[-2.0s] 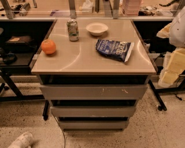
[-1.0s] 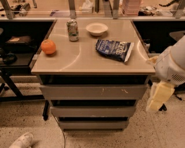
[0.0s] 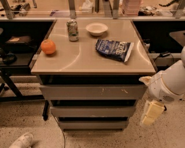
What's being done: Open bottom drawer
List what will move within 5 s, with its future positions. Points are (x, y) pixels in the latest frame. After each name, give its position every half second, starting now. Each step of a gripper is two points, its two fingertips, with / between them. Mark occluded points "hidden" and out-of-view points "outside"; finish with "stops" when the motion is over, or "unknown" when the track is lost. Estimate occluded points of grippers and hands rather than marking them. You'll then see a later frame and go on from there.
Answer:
robot gripper: (139, 79)/(143, 125) (138, 94)/(141, 134) (135, 104)/(139, 140) (133, 108)/(138, 143) (133, 109)/(137, 144) (129, 115)/(134, 146) (126, 121)/(129, 147) (124, 122)/(127, 147) (123, 123)/(127, 147) (120, 120)/(122, 147) (118, 119)/(119, 145)

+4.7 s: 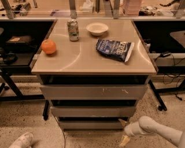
robot gripper: (119, 119)/(120, 146) (117, 118)/(118, 144) (116, 117)/(116, 142) (115, 117)/(114, 140) (115, 117)/(115, 140) (116, 118)/(115, 140) (115, 118)/(114, 135) (113, 119)/(112, 131) (113, 121)/(112, 131) (113, 122)/(112, 131) (113, 122)/(112, 133)

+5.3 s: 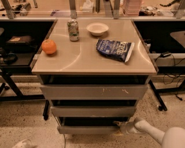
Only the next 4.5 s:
gray bottom drawer: (93, 127) (93, 129) (93, 130) (92, 132) (92, 132) (92, 132) (92, 133) (93, 136) stops
robot gripper: (113, 122)/(113, 134) (114, 126)/(114, 137) (115, 131)/(115, 140) (116, 134)/(116, 143) (116, 134)/(116, 143) (116, 134)/(116, 144) (116, 137)/(116, 147) (120, 145)/(120, 147) (120, 147)/(120, 147) (119, 147)/(120, 147)

